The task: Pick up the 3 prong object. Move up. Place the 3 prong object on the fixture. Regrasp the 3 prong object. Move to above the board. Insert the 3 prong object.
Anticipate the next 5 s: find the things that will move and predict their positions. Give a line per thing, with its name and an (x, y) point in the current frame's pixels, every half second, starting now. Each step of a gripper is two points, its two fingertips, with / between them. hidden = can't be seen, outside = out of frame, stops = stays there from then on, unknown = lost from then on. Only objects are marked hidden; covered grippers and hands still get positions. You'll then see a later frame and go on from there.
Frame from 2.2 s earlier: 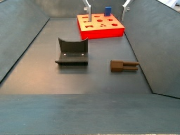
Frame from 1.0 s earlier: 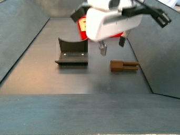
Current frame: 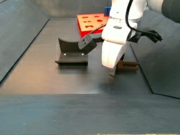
brown three-prong object: (123, 66) (125, 67) (124, 67) (124, 62) (126, 54) (129, 43) (126, 32) (117, 22) (106, 15) (91, 15) (79, 14)
gripper: (112, 73)/(119, 61) (116, 69)/(119, 64) (115, 69)/(118, 64) (113, 66)/(117, 61) (116, 57)/(119, 52) (118, 46)/(121, 42) (122, 31)/(125, 27) (111, 21)/(117, 19) (96, 18)/(105, 17) (84, 17)/(94, 17) (73, 14)/(83, 14)

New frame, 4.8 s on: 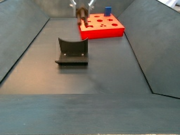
brown three-prong object: (82, 15) (74, 14) (72, 14) (72, 18) (73, 32) (73, 40) (73, 48) stops
gripper: (77, 16)/(87, 17) (69, 14)/(80, 14) (67, 13)/(78, 13) (67, 12)/(78, 12) (68, 28)/(78, 28) (68, 43)/(77, 43) (65, 44)/(81, 44) (60, 33)/(81, 33) (58, 19)/(81, 19) (59, 4)/(82, 2) (59, 5)/(82, 3)

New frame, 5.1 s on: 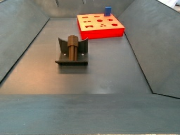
brown three-prong object: (73, 48) (73, 48) (73, 48) (73, 48) (73, 48) (73, 48) (73, 47) (73, 47) (73, 40) (72, 24) (71, 6)
gripper: (59, 5)/(82, 3) (59, 6)/(82, 3) (59, 5)/(83, 3) (59, 4)/(84, 3) (58, 4)/(84, 3) (62, 22)/(85, 20) (64, 37)/(85, 36) (64, 46)/(84, 44) (69, 38)/(78, 37) (67, 21)/(77, 21) (66, 2)/(77, 3)

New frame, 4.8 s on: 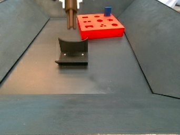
brown three-prong object: (71, 12) (71, 1) hidden hidden hidden hidden hidden hidden (105, 4) (105, 10) (103, 13)
gripper: (67, 10)/(77, 10) outside outside outside outside outside outside outside outside (101, 7)/(107, 8) (99, 9)/(106, 10)

